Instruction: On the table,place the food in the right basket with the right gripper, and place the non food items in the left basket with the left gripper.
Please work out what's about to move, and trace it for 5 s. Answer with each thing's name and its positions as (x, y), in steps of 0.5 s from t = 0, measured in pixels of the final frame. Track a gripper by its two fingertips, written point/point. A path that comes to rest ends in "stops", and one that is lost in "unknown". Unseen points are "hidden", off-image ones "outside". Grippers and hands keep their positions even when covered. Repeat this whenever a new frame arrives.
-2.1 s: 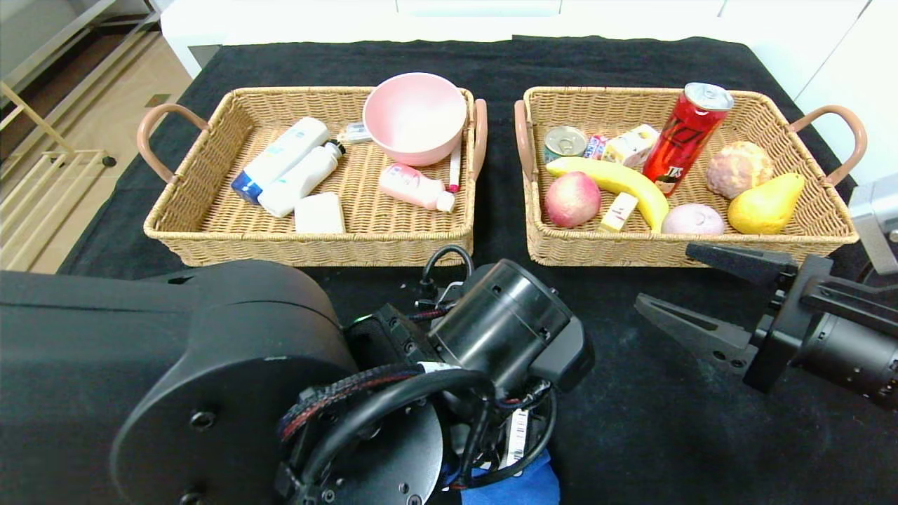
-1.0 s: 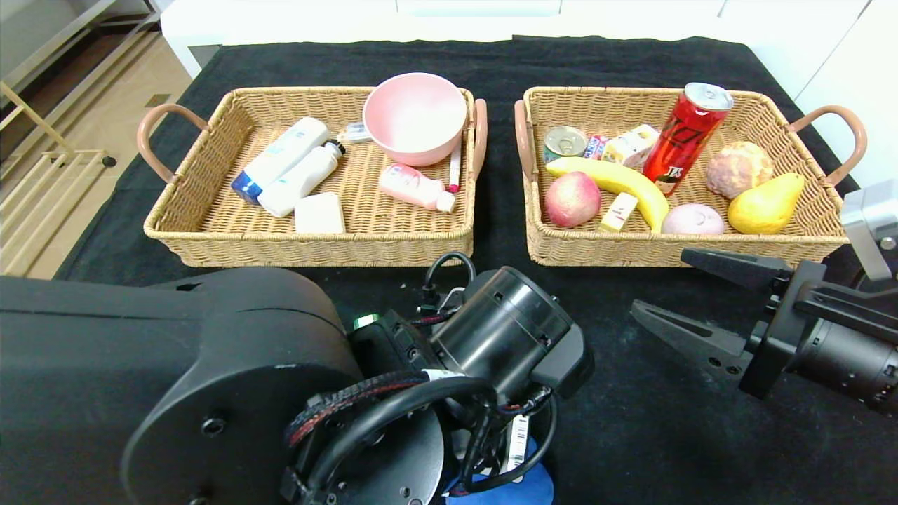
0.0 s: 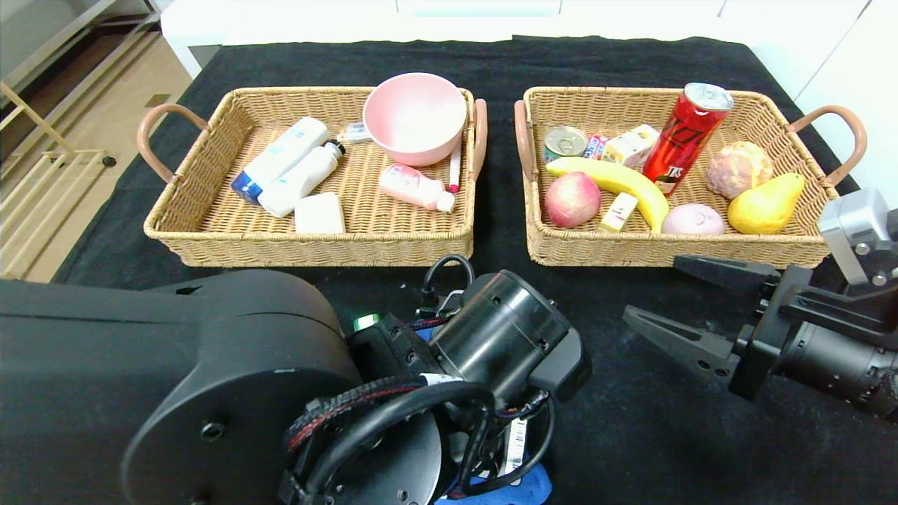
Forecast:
blue cloth: (481, 422) (443, 390) (405, 358) (344, 271) (313, 188) (305, 151) (313, 153) (333, 175) (340, 181) stops
robot's left gripper: (470, 422)/(479, 424) (458, 406)/(467, 408) (408, 364)/(417, 365) (338, 275)/(348, 274) (299, 183)/(307, 181) (297, 152)/(304, 150) (306, 153)/(313, 151) (300, 167)/(334, 158) (283, 176)/(342, 161) (245, 222)/(325, 212) (181, 276)/(281, 273)

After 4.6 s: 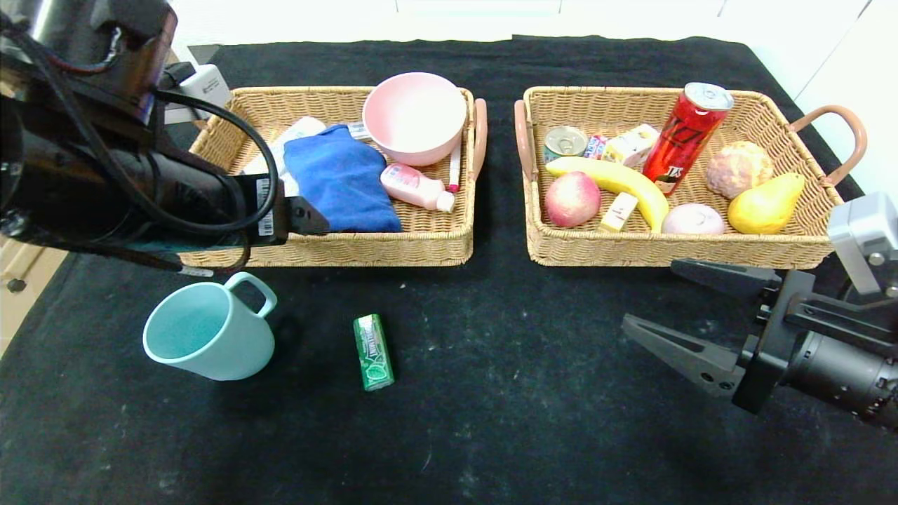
teal mug: (212, 328) (212, 328) (212, 328) (212, 328) (212, 328) (213, 329) (214, 333) (216, 336) (217, 337) (204, 328) (177, 273)
robot's left gripper: (232, 234)/(317, 225) (176, 284)/(277, 282) (173, 315)/(274, 313) (192, 325)/(287, 320) (205, 335)/(297, 330) (213, 340)/(302, 335) (246, 336)/(273, 335) (256, 337)/(265, 337) (257, 342)/(266, 341) (247, 334)/(256, 334) (211, 276)/(220, 275)
robot's right gripper: (633, 320)/(680, 267) (632, 322)/(678, 268) (628, 326)/(675, 272) (627, 326)/(674, 273) (627, 328)/(673, 274) (626, 329)/(672, 275) (625, 331)/(671, 277) (622, 335)/(668, 280) stops

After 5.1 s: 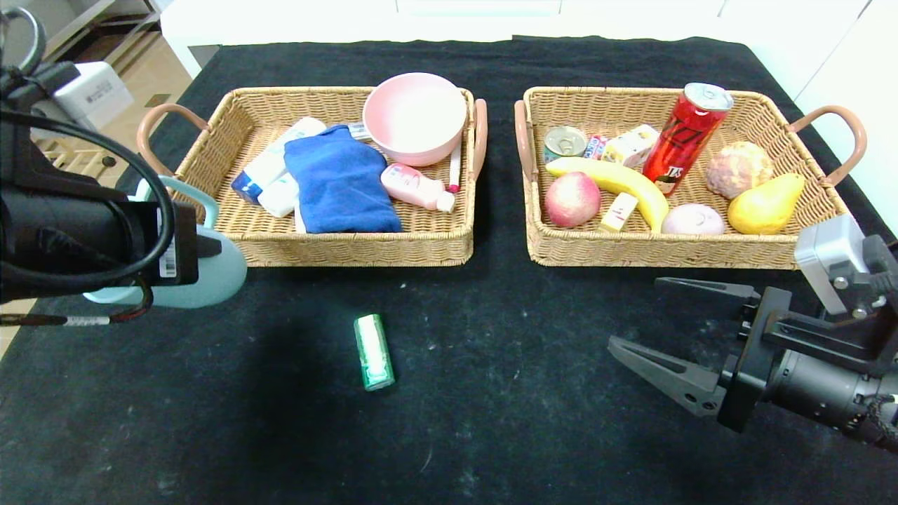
teal mug: (168, 252) (171, 163) (197, 140) (218, 144) (234, 154) stops
robot's left gripper: (203, 250)/(213, 250) (196, 157)/(205, 156) (223, 138)/(231, 138) (242, 136)/(250, 136) (230, 142)/(272, 142) (205, 146)/(276, 146) (207, 168)/(295, 174) (258, 262)/(350, 262) (301, 315)/(390, 312) (313, 352)/(399, 350) (332, 352)/(414, 348)
robot's right gripper: (618, 342)/(664, 285) (619, 342)/(664, 285) (621, 340)/(666, 282) (634, 330)/(680, 270) (636, 330)/(681, 270) (634, 332)/(680, 272) (632, 337)/(677, 275) (628, 343)/(673, 280) stops

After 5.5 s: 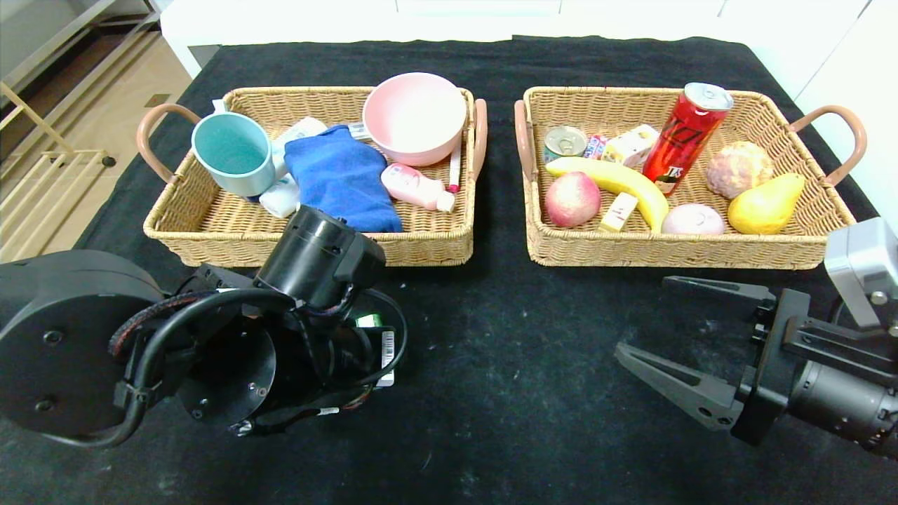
green gum pack: (373, 352) (373, 352) (373, 352) (388, 343) (467, 341) (535, 336) (557, 331) hidden (558, 338) stops
robot's left gripper: (343, 354)/(399, 351) (357, 354)/(381, 353) (357, 354)/(381, 353) (370, 346)/(395, 345) (457, 342)/(483, 344) (520, 337)/(546, 341) (548, 329)/(573, 333) (546, 330)/(581, 335) (530, 325)/(596, 339) (493, 308)/(567, 349) (424, 324)/(487, 391)
robot's right gripper: (626, 348)/(671, 284) (623, 351)/(669, 286) (622, 352)/(667, 288) (626, 346)/(671, 282) (639, 338)/(684, 272) (653, 323)/(699, 260) (654, 320)/(700, 258) (653, 323)/(699, 260) (652, 325)/(699, 262) (649, 329)/(695, 266) (622, 350)/(673, 287)

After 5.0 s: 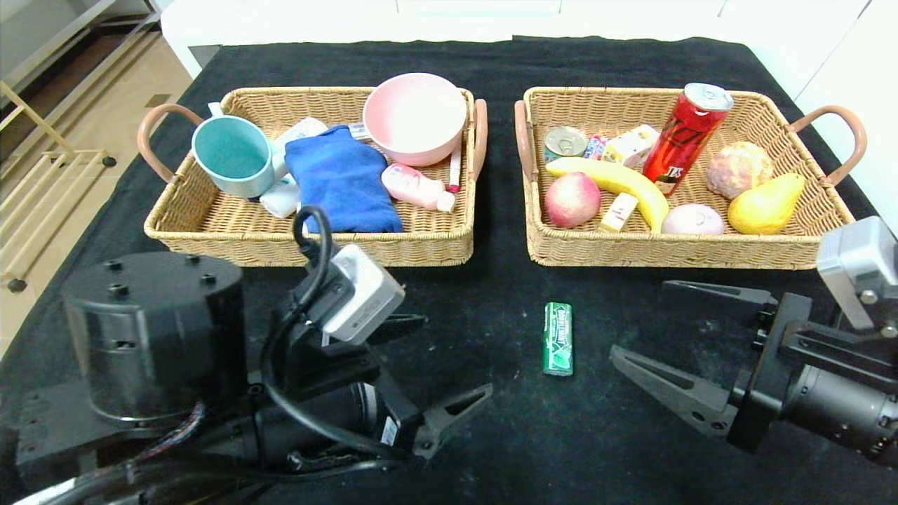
green gum pack: (558, 338) (558, 338) (558, 338) (558, 338) (558, 338) (558, 338) (558, 338) (558, 338) (563, 338) (565, 338) (569, 308)
robot's left gripper: (424, 324)/(487, 391) (395, 317)/(459, 387) (398, 316)/(462, 390) (390, 308)/(456, 382) (385, 304)/(451, 381) (385, 306)/(452, 382) (386, 306)/(452, 383) (388, 311)/(454, 388) (391, 316)/(456, 393) (395, 321)/(459, 398) (401, 327)/(465, 407)
robot's right gripper: (622, 350)/(673, 287) (606, 364)/(666, 305) (573, 343)/(657, 318) (548, 331)/(636, 312) (539, 333)/(627, 320) (531, 316)/(612, 309) (526, 321)/(604, 315) (540, 323)/(585, 320) (550, 323)/(575, 321) (551, 324)/(577, 323) (552, 301)/(579, 299)

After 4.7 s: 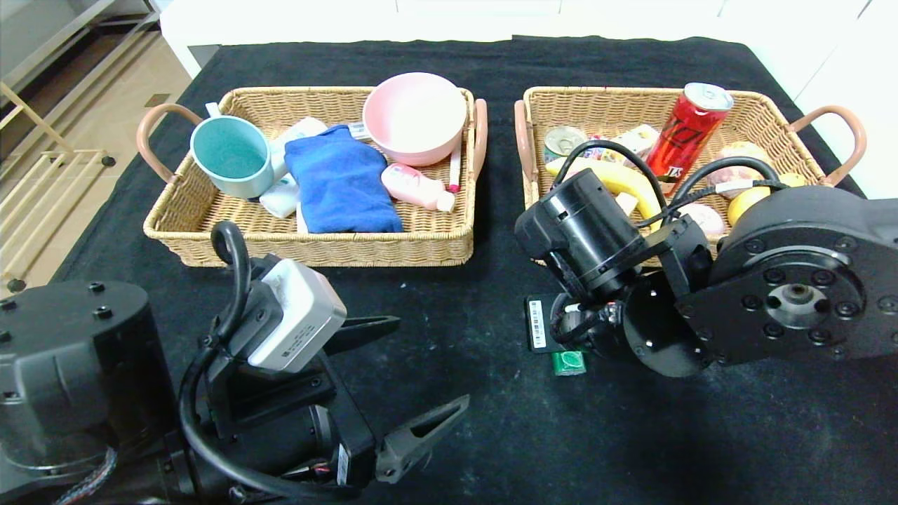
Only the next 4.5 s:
green gum pack: (565, 338) (572, 281) (584, 229) (596, 177) (600, 175) (604, 177) stops
robot's left gripper: (398, 325)/(462, 404) (402, 328)/(465, 409) (402, 328)/(465, 409) (403, 331)/(466, 412) (406, 336)/(469, 419) (409, 338)/(471, 421) (406, 332)/(470, 414) (402, 329)/(467, 410) (358, 302)/(430, 372) (190, 344)/(267, 422)
robot's right gripper: (549, 318)/(575, 316) (554, 267)/(581, 265) (555, 187)/(582, 187) (579, 154)/(605, 154) (611, 149)/(636, 150) (606, 150)/(649, 153) (607, 163)/(674, 164) (641, 216)/(723, 210) (729, 282)/(821, 260) outside

